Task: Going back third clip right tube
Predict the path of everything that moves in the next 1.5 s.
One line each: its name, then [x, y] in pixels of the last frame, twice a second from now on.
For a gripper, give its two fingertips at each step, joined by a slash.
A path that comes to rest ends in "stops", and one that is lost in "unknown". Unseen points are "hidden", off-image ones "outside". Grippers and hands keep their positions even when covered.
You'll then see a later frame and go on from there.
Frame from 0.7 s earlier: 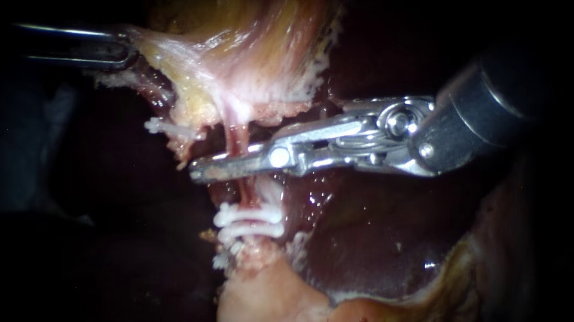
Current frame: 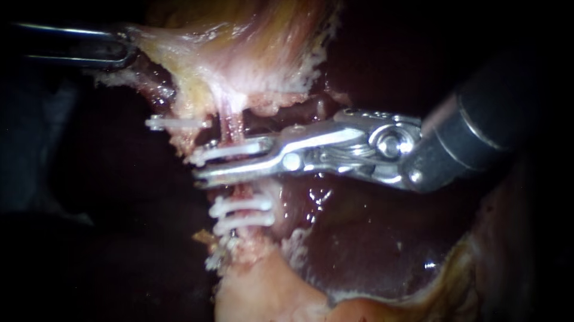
white surgical clip: [231, 152] [246, 145] [238, 144] [231, 143]
reddish tissue tube: [237, 168] [251, 166] [246, 166] [241, 166]
right gripper: [196, 157]/[196, 181] [224, 140]/[222, 184] [268, 147]/[267, 198] [311, 154]/[312, 213]

